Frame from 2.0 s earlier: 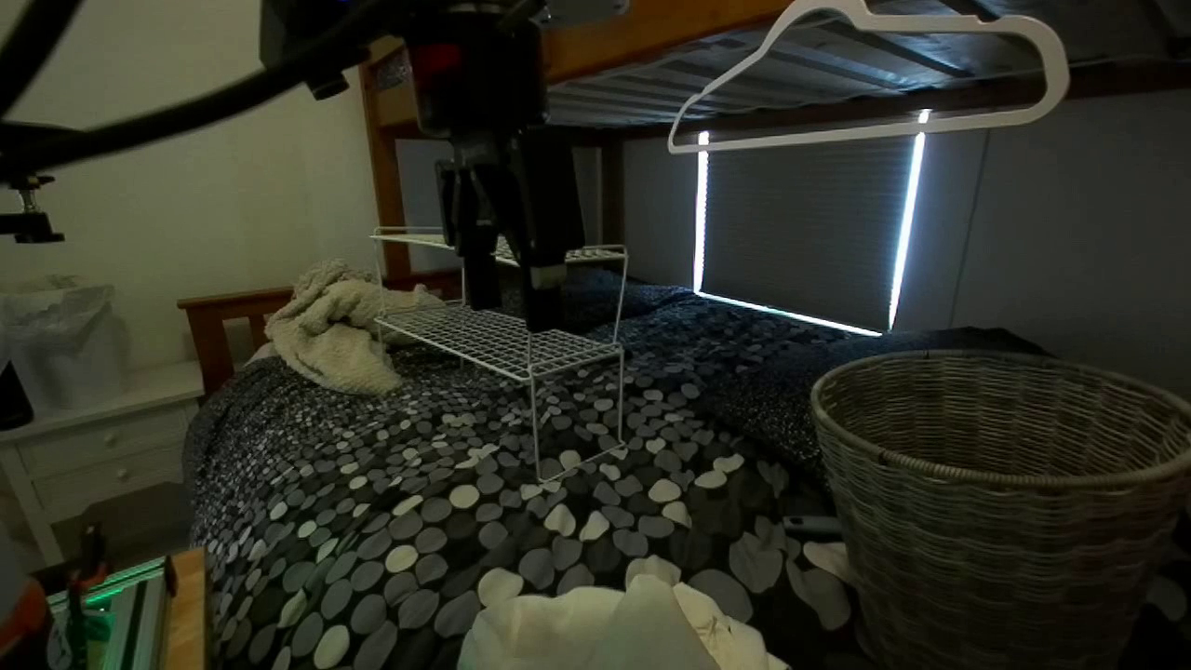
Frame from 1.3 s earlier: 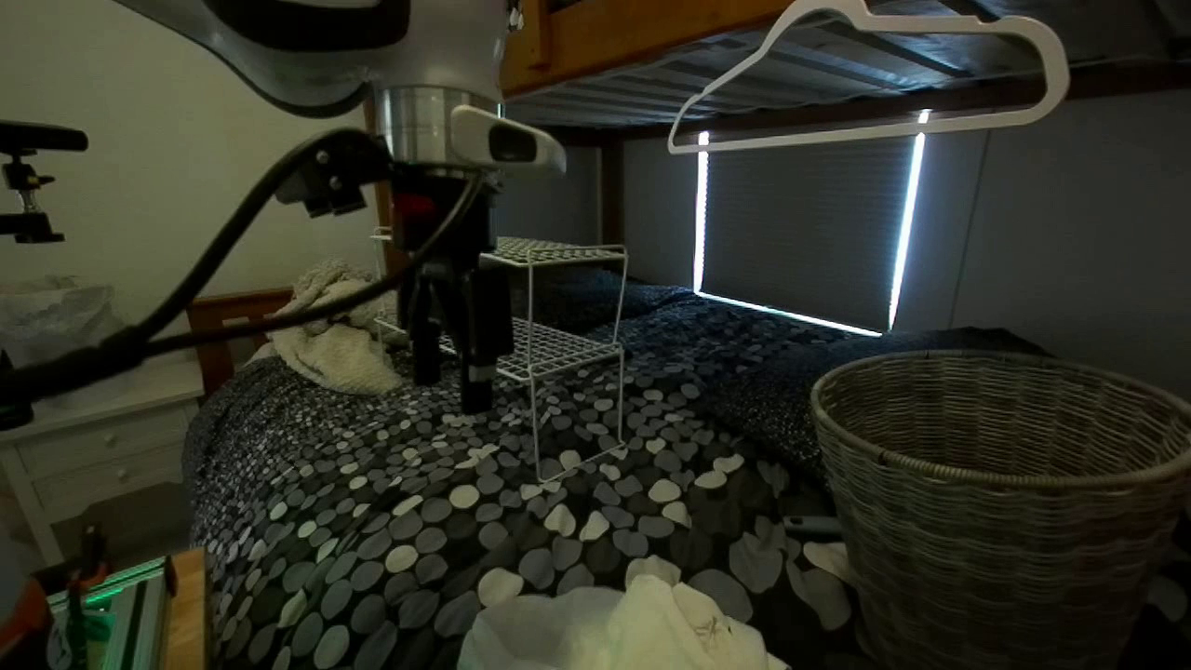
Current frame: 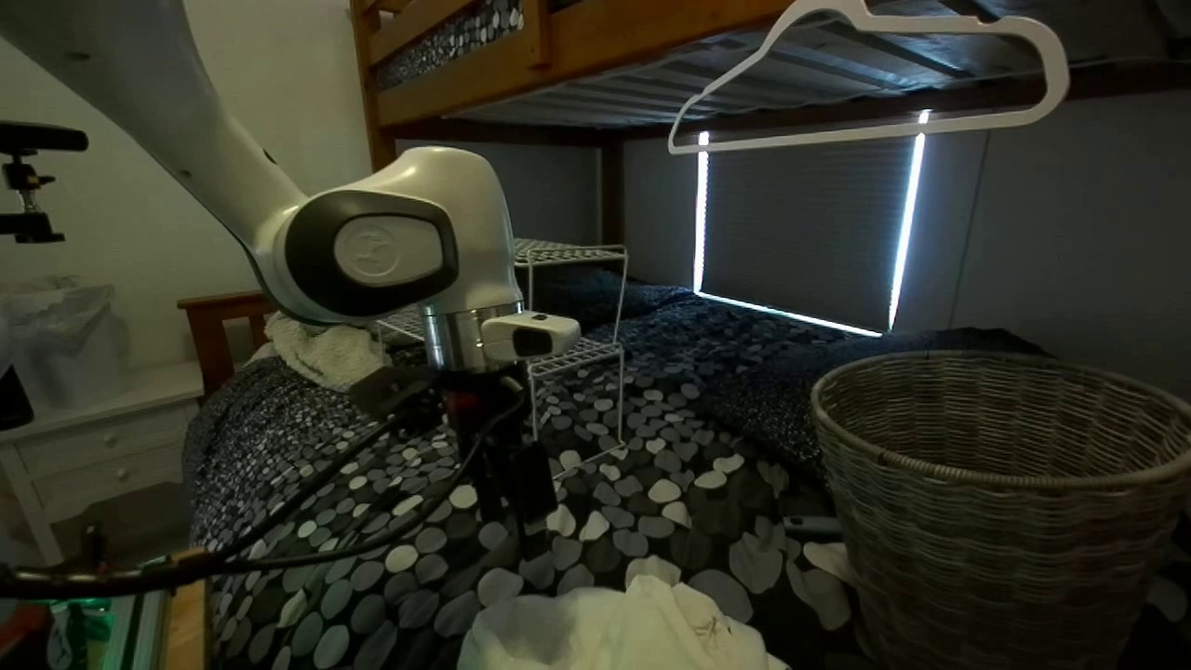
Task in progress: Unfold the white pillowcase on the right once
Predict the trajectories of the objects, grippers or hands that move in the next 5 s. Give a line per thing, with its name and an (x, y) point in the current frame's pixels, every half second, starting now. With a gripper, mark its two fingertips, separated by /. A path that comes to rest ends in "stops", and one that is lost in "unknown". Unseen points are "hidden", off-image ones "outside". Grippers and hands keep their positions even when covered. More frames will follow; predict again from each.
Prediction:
white pillowcase: (623, 636) (623, 636) (623, 636) (623, 636) (624, 637) (634, 631) (660, 610) (674, 586) (658, 554) (632, 530) (608, 518)
gripper: (536, 552)/(495, 520) (532, 565)/(492, 534) (523, 598)/(490, 568) (542, 615)/(511, 583) (548, 634)/(535, 620) (554, 640)/(553, 639) (632, 570)/(631, 569) (660, 478)/(659, 477) (625, 424)/(624, 424) (595, 356)/(594, 356) (567, 317)/(566, 317)

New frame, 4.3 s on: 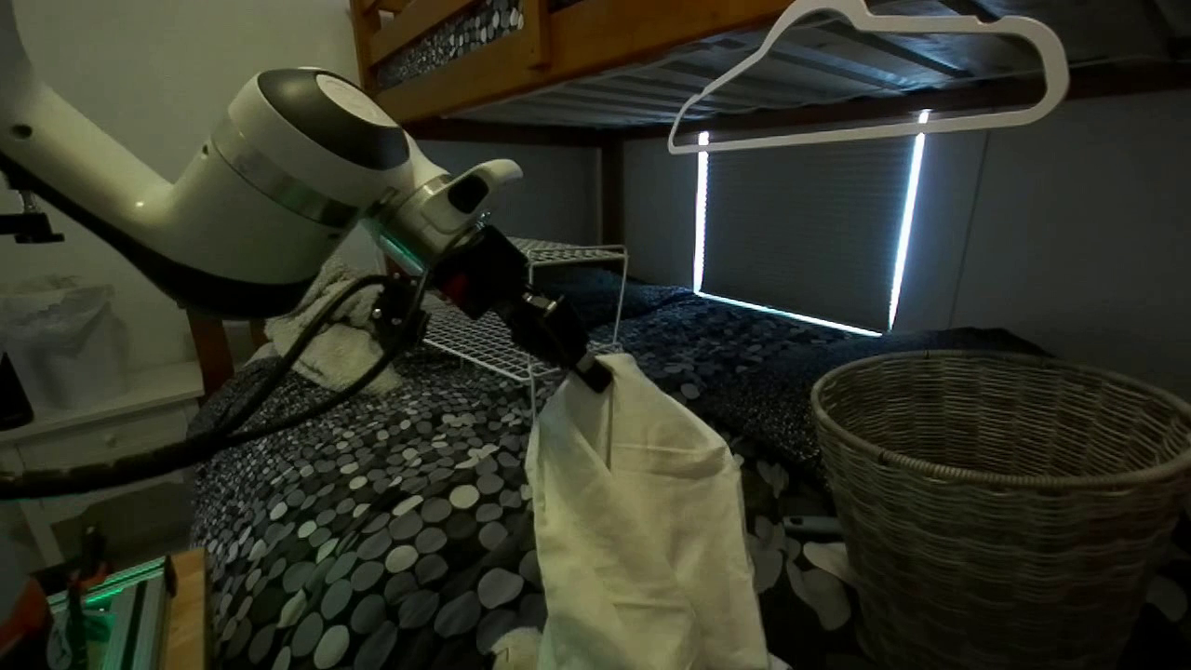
white pillowcase: (644, 536) (618, 522) (598, 513) (578, 501) (555, 475) (528, 455) (522, 472) (534, 512) (546, 552) (558, 570) (580, 580)
gripper: (606, 385)/(605, 385) (580, 333)/(580, 334) (552, 294)/(551, 294) (514, 258)/(513, 259) (471, 228)/(470, 228) (441, 190)/(440, 191) (486, 242)/(485, 244) (548, 406)/(547, 406) (611, 540)/(610, 539) (669, 578)/(668, 577) (731, 593)/(729, 591)

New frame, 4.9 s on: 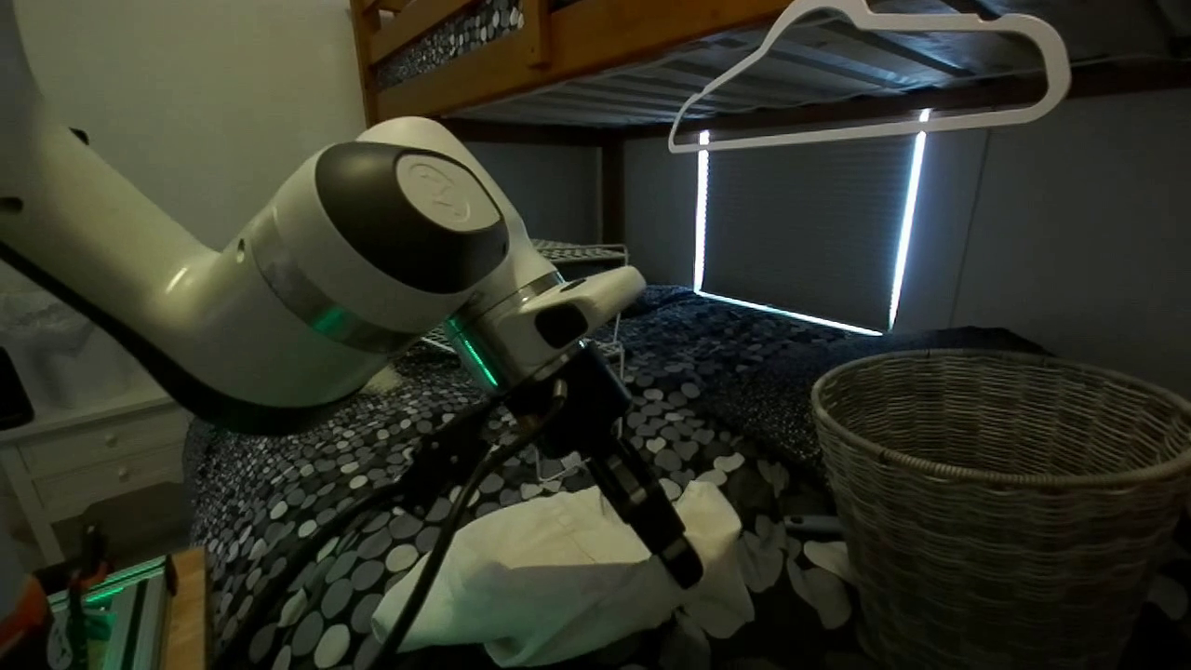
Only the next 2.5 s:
white pillowcase: (568, 573) (616, 599) (664, 626) (649, 623) (627, 618) (627, 618)
gripper: (692, 573)/(691, 571) outside outside outside outside/(721, 668) outside/(569, 612)

